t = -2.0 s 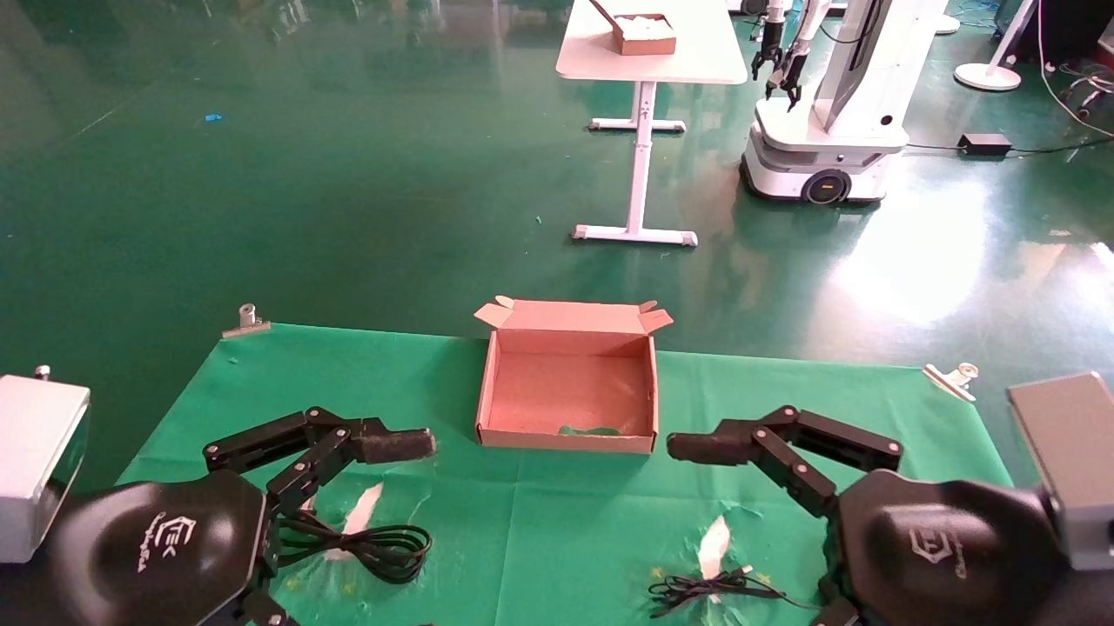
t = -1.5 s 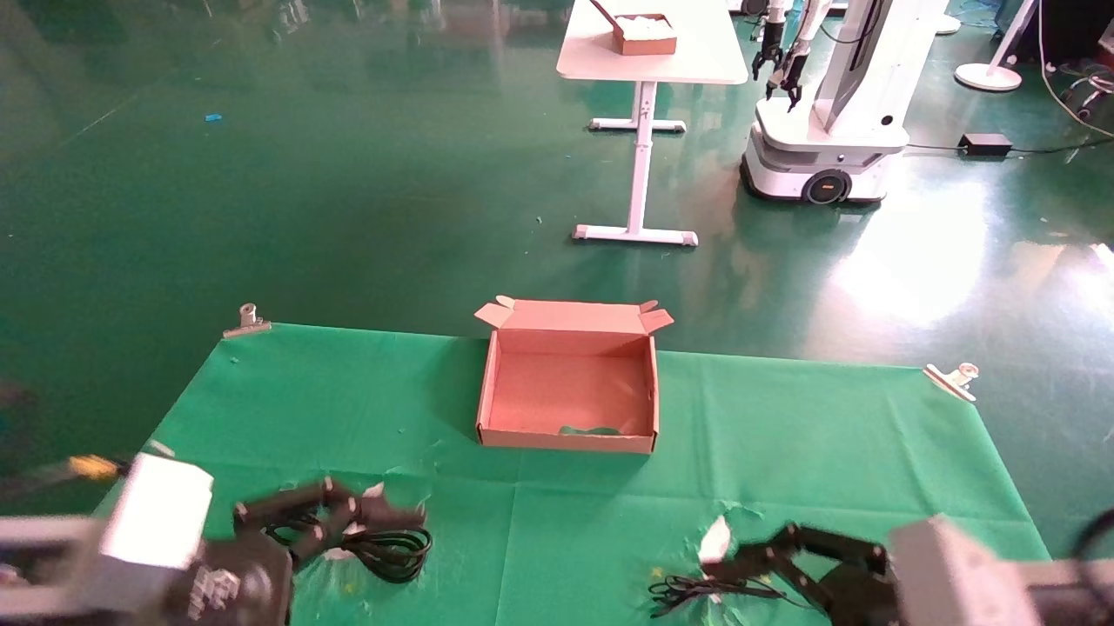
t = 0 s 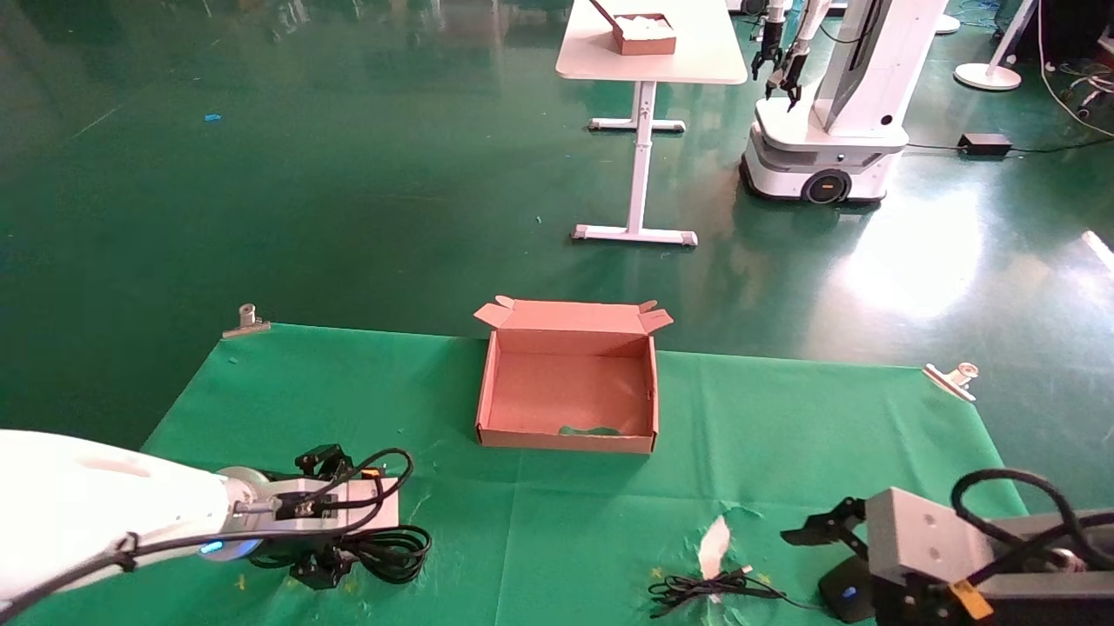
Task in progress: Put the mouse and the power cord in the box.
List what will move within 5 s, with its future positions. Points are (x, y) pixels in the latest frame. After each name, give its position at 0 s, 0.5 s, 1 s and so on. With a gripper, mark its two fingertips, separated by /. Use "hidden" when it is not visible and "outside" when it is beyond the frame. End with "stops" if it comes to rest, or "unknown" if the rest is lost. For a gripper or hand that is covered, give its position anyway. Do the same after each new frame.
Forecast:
black coiled power cord: (343, 546) (343, 546) (343, 546) (343, 545) (345, 541) (346, 525) (346, 518) (353, 479) (369, 383) (465, 373) (542, 366)
black wired mouse: (863, 588) (863, 588) (863, 588) (863, 588) (863, 588) (863, 588) (863, 588) (856, 570) (837, 525) (882, 466) (884, 396)
robot's left gripper: (346, 562)/(353, 492) (343, 553)/(349, 485) (343, 553)/(349, 485) (343, 552)/(349, 485) (344, 549)/(349, 488) (348, 537)/(351, 500) (350, 525)/(351, 512) (346, 518)/(347, 509) (397, 412)/(396, 402) (543, 353)/(543, 344) (539, 354)/(540, 345)
robot's right gripper: outside/(787, 539) outside/(794, 553) (745, 621)/(744, 539) (720, 598)/(724, 526) (719, 594)/(723, 529) (717, 584)/(720, 543) (716, 571)/(717, 557) (720, 543)/(720, 537) (754, 426)/(754, 421) (836, 322)/(838, 316) (865, 273)/(866, 268)

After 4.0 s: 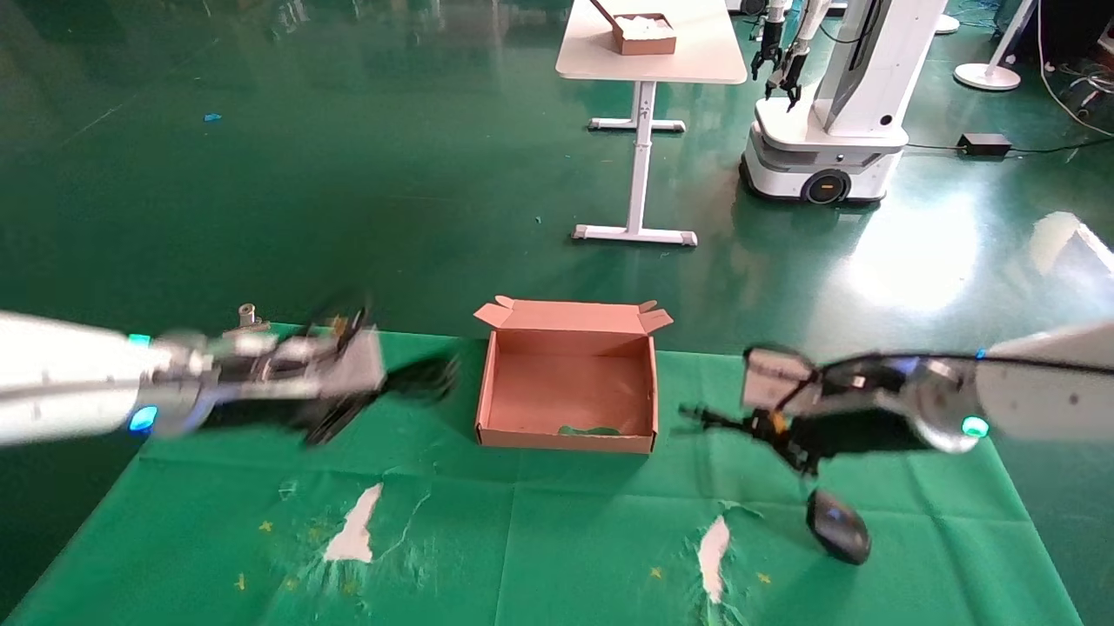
black coiled power cord: (369, 383) (465, 373) (542, 366) (560, 393) (573, 409) stops
black wired mouse: (837, 525) (882, 466) (884, 396) (815, 391) (790, 392) (681, 378) (560, 388) (582, 413) stops
robot's left gripper: (397, 412)/(396, 402) (543, 353)/(543, 344) (539, 354)/(540, 345) (522, 350)/(524, 331) (342, 306)/(336, 266) (267, 309)/(255, 252) stops
robot's right gripper: (754, 426)/(754, 421) (836, 322)/(838, 316) (865, 273)/(866, 268) (827, 273)/(829, 267) (765, 274)/(766, 268) (640, 282)/(640, 276) (551, 319)/(551, 313) (581, 337)/(581, 332) (579, 342)/(579, 327) (569, 404)/(575, 362) (555, 469)/(575, 404)

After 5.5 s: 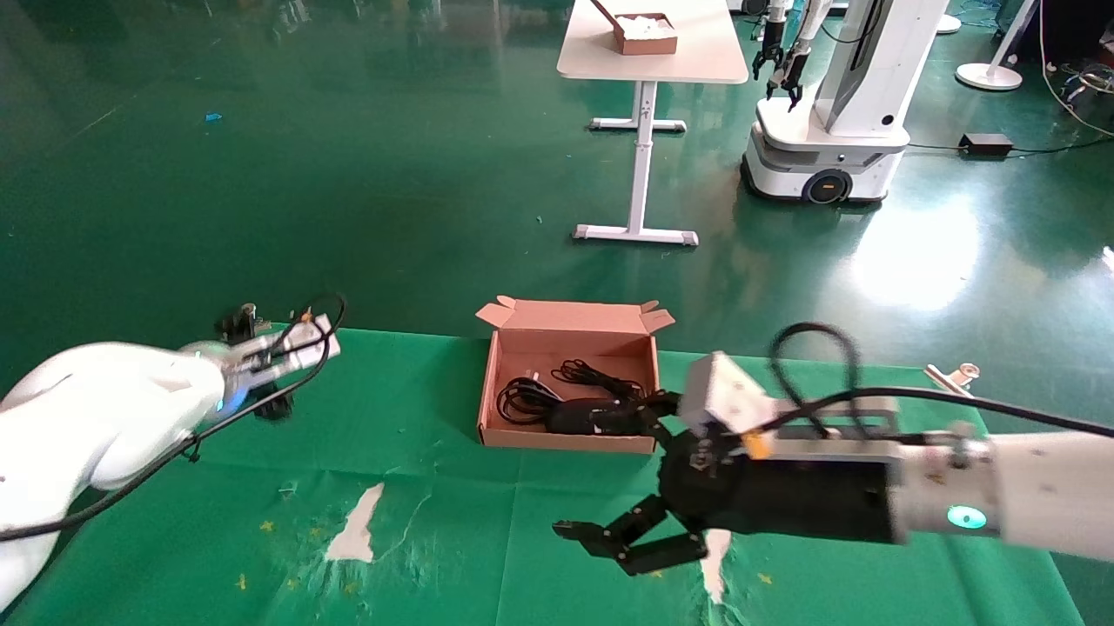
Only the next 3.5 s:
robot's left gripper: (284, 395)/(263, 340) (361, 515)/(330, 467) (445, 548)/(413, 496) (467, 555)/(447, 464) outside/(407, 474) outside/(414, 469) (419, 622)/(418, 467) unknown
robot's right gripper: (568, 498)/(596, 418) (629, 544)/(649, 429) (679, 599)/(688, 449) stops

